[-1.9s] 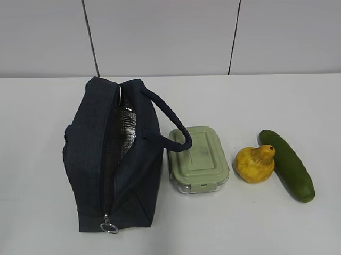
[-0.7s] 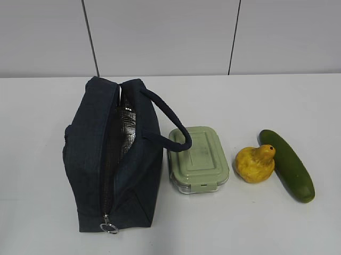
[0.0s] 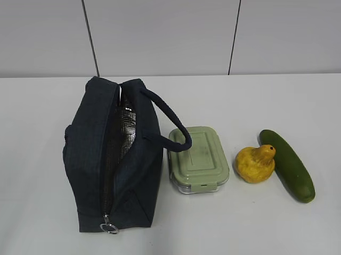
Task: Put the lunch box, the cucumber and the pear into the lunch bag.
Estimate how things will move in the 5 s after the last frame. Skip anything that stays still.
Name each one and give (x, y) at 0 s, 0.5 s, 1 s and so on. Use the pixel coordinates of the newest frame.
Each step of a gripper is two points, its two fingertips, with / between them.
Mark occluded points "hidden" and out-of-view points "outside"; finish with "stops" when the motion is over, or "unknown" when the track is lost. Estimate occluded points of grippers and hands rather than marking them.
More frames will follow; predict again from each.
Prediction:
green cucumber: (288, 165) (288, 165) (288, 165) (288, 165) (288, 165) (288, 165) (288, 165) (290, 164) (302, 141) (272, 108) (200, 75)
robot's left gripper: outside outside outside/(1, 113) (35, 100)/(51, 101) (49, 97)/(64, 98) (58, 98)/(73, 97) (58, 93)/(73, 92) (58, 93)/(73, 93) (57, 105)/(75, 104) (77, 135)/(90, 135) (86, 137)/(86, 137)
robot's right gripper: outside outside (340, 183)/outside (297, 146)/(316, 145) (284, 150)/(303, 147) (288, 158)/(309, 153) (286, 175)/(305, 170) (290, 183)/(304, 178) (308, 159)/(324, 155) (284, 119)/(300, 118) (194, 94)/(208, 95)

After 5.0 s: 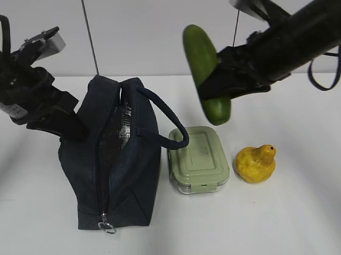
dark blue lunch bag: (113, 155) (112, 153) (115, 149) (119, 146) (119, 145) (114, 145) (113, 146) (113, 146) stops
green cucumber: (206, 75) (135, 80) (123, 111) (139, 132) (130, 149) (120, 157) (119, 159) stops
yellow pear: (255, 164) (255, 164) (255, 164) (255, 164) (255, 164) (255, 164) (255, 164) (255, 164) (254, 164) (241, 107) (181, 97)
robot's left gripper: (85, 138)/(86, 138) (85, 130)/(86, 130) (87, 129)/(87, 129) (87, 128)/(88, 128) (86, 125)/(87, 125) (86, 126)/(86, 126) (85, 125)/(86, 125) (85, 125)/(85, 125) stops
robot's right gripper: (205, 95)/(219, 96) (114, 91)/(132, 95) (104, 131)/(122, 132) (138, 152)/(154, 149) (125, 162)/(147, 156) (125, 131)/(151, 122) (242, 111)/(266, 101) (254, 153)/(276, 144) (252, 161)/(268, 154) (259, 115)/(267, 112) (170, 70)/(178, 66)

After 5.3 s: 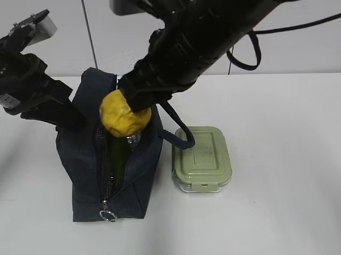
green-lidded lunch box: (201, 159) (201, 159) (201, 159) (201, 159) (201, 159) (201, 159) (201, 159) (200, 159) (198, 160) (197, 160) (192, 160)
yellow pear: (126, 112) (118, 156) (109, 176) stops
robot's right gripper: (135, 104)/(143, 99) (120, 126)/(142, 113) (187, 105)/(210, 101) (226, 124)/(242, 130) (227, 141)/(239, 151) (223, 141)/(234, 151) (216, 147)/(227, 156) (213, 150)/(225, 158) (208, 153)/(220, 160) (207, 155)/(222, 163) (202, 157)/(211, 161)

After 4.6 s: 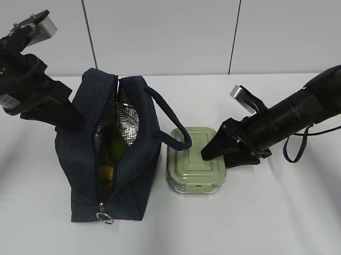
dark blue lunch bag: (109, 146) (109, 146) (109, 146) (109, 146) (112, 146) (115, 146) (112, 147) (110, 146) (110, 146) (118, 144) (135, 140)
green-lidded lunch box: (196, 160) (192, 158) (220, 129) (161, 75) (136, 88) (130, 131) (121, 138) (120, 135) (122, 136) (131, 135) (149, 133)
yellow pear: (109, 176) (109, 176) (109, 176) (109, 176) (110, 177) (110, 177) hidden (109, 180) (109, 180) (115, 176) (127, 167)
robot's left gripper: (82, 127)/(83, 127) (82, 127)/(83, 127) (82, 127)/(83, 127) (82, 127)/(82, 127) (82, 127)/(82, 127) (82, 127)/(83, 127) (82, 127)/(82, 127) (81, 127)/(82, 127) (81, 127)/(82, 127) (82, 128)/(83, 128) (98, 111)/(98, 111)
robot's right gripper: (203, 157)/(218, 165) (202, 157)/(210, 161) (236, 124)/(245, 129) (196, 32)/(203, 41) (145, 88)/(158, 91) (133, 125)/(147, 125) (116, 129)/(139, 127) (129, 100)/(151, 97) (144, 103)/(165, 98) (157, 120)/(158, 120) (178, 114)/(178, 114)

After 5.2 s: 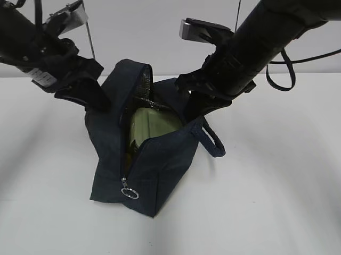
robot's left gripper: (109, 109)/(110, 109) (117, 117)/(119, 117) (102, 96)/(116, 96) (58, 62)/(76, 64) (40, 87)/(59, 91) (45, 98)/(63, 101) (46, 104)/(63, 107) stops
robot's right gripper: (186, 117)/(186, 117) (175, 116)/(186, 114) (177, 94)/(201, 91) (205, 99)/(229, 90) (214, 132)/(235, 115) (199, 132)/(219, 123) (225, 176)/(237, 165) (234, 153)/(250, 144) (193, 196)/(206, 181) (148, 233)/(158, 214) (129, 222)/(139, 205)

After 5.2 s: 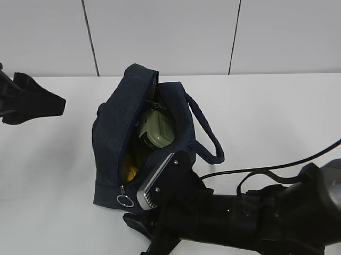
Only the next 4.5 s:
robot's left gripper: (46, 104)/(63, 107) (46, 104)/(63, 107) (46, 105)/(63, 108) (46, 105)/(62, 108) (44, 112)/(60, 117) (61, 155)/(73, 166) (85, 162)/(95, 176) (103, 175)/(110, 185) (109, 174)/(109, 175) (108, 176)/(109, 176)
robot's right gripper: (126, 220)/(137, 204) (124, 216)/(134, 201) (132, 206)/(132, 206) (131, 193)/(131, 193) (128, 165)/(128, 165) (117, 144)/(117, 144) (116, 143)/(116, 143) (116, 144)/(116, 144) (112, 136)/(112, 136) (129, 76)/(129, 76)

